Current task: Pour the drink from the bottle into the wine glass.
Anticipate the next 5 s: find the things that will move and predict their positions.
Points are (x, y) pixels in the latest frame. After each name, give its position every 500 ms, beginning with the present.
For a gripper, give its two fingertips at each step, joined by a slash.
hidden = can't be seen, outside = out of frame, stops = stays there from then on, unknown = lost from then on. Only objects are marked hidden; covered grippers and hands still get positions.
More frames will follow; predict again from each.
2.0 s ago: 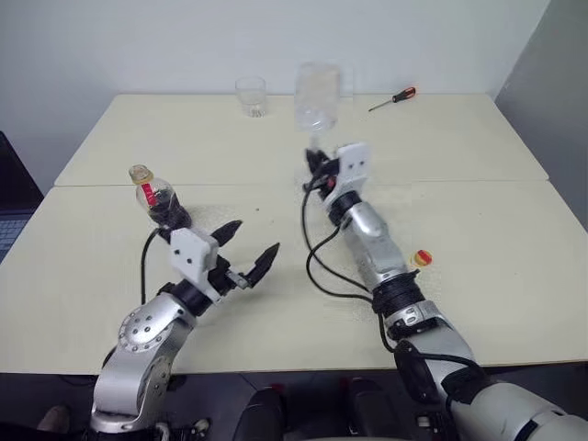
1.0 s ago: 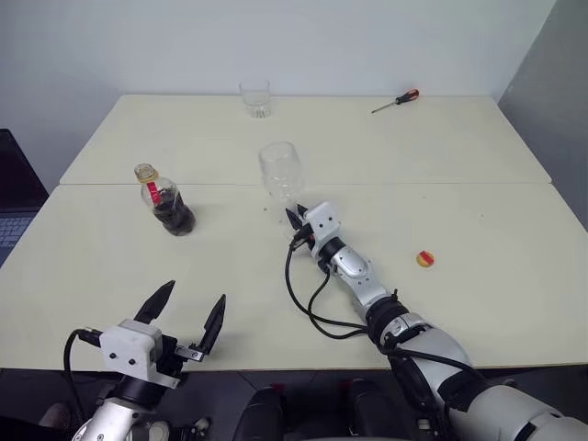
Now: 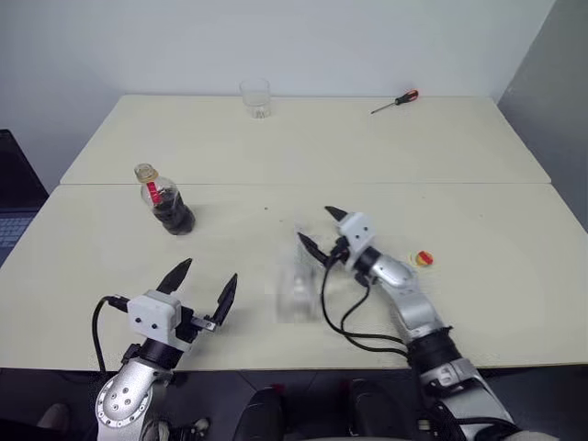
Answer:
clear wine glass: (298, 280) (307, 290) (311, 283) (311, 283) (311, 283) (311, 283) (311, 283) (309, 279) (293, 259) (273, 165) (299, 184)
left gripper: (192, 258)/(236, 273) (187, 238)/(234, 254) (195, 226)/(243, 242) (202, 253)/(249, 267) (219, 315)/(261, 330) (216, 302)/(257, 321) (212, 297)/(254, 314) (210, 298)/(254, 316) (212, 298)/(254, 316) (210, 298)/(254, 316) (191, 288)/(238, 305)
right gripper: (297, 232)/(324, 207) (293, 228)/(316, 198) (311, 200)/(337, 165) (347, 236)/(361, 196) (346, 264)/(355, 225) (339, 260)/(342, 227) (323, 261)/(322, 231) (313, 250)/(312, 239) (308, 238)/(306, 229) (275, 187)/(287, 183) (292, 207)/(303, 204)

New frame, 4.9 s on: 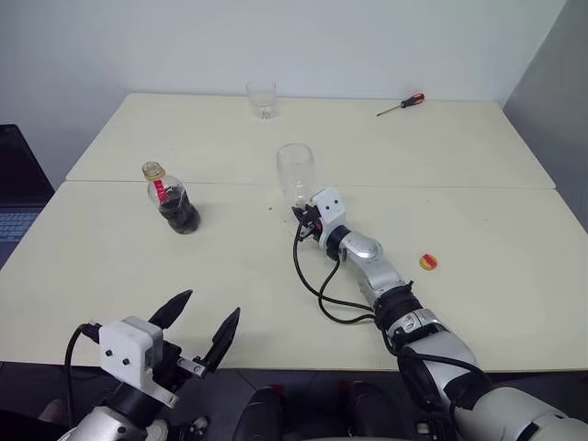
clear wine glass: (298, 184) (302, 186) (306, 190) stops
plastic cola bottle: (175, 201) (175, 201) (175, 201) (177, 199) (178, 198) (178, 198) (178, 198) (179, 197) (181, 196) (185, 195) (220, 167)
left gripper: (192, 290)/(239, 307) (187, 280)/(236, 300) (189, 281)/(237, 300) (169, 261)/(216, 272) (158, 230)/(205, 236) (166, 210)/(211, 213) (157, 203)/(202, 204) (161, 196)/(205, 197) (169, 190)/(201, 191) (173, 190)/(197, 191) (208, 164)/(231, 169)
right gripper: (291, 207)/(302, 204) (294, 208)/(305, 205) (296, 233)/(322, 214) (330, 264)/(355, 234) (347, 284)/(371, 244) (342, 278)/(368, 239) (339, 280)/(363, 240) (339, 275)/(363, 236) (339, 271)/(364, 233) (340, 268)/(365, 231) (337, 240)/(364, 205)

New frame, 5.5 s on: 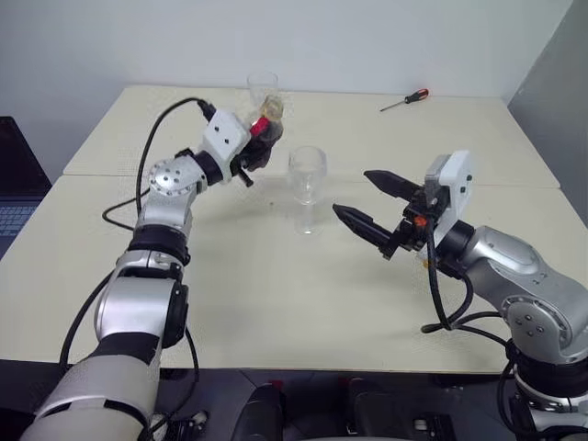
plastic cola bottle: (263, 133) (262, 123) (259, 125) (257, 124) (257, 118) (256, 112) (254, 107) (254, 104) (254, 101) (253, 98) (252, 96)
left gripper: (252, 131)/(275, 141) (255, 115)/(269, 135) (256, 111)/(261, 137) (256, 107)/(258, 135) (257, 100)/(257, 128) (257, 92)/(256, 121) (256, 87)/(254, 116) (257, 84)/(254, 113) (257, 82)/(254, 110) (256, 79)/(253, 107) (255, 75)/(252, 105)
right gripper: (333, 205)/(364, 173) (330, 201)/(363, 170) (329, 196)/(362, 166) stops

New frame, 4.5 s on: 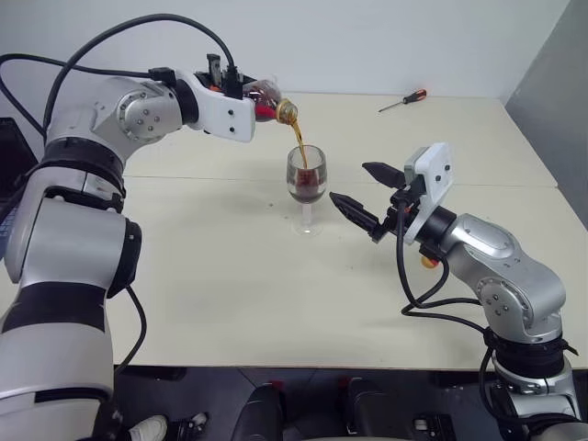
plastic cola bottle: (253, 98) (252, 96) (253, 93) (256, 103) (259, 114) (244, 104) (186, 171) (159, 180) (175, 189) (178, 191) (181, 192)
left gripper: (256, 79)/(253, 107) (255, 75)/(252, 105) (256, 73)/(253, 102) (253, 88)/(256, 114) (250, 103)/(260, 127) (235, 106)/(259, 114) (178, 170)/(202, 171) (150, 178)/(174, 177) (157, 179)/(196, 179) (152, 195)/(196, 198) (168, 209)/(209, 208)
right gripper: (329, 192)/(362, 164) (330, 193)/(362, 165) (331, 193)/(363, 166) (331, 193)/(363, 166) (332, 194)/(364, 166) (322, 211)/(351, 177) (325, 246)/(353, 209) (331, 248)/(361, 212) (334, 242)/(364, 207) (342, 247)/(371, 212) (350, 248)/(379, 214)

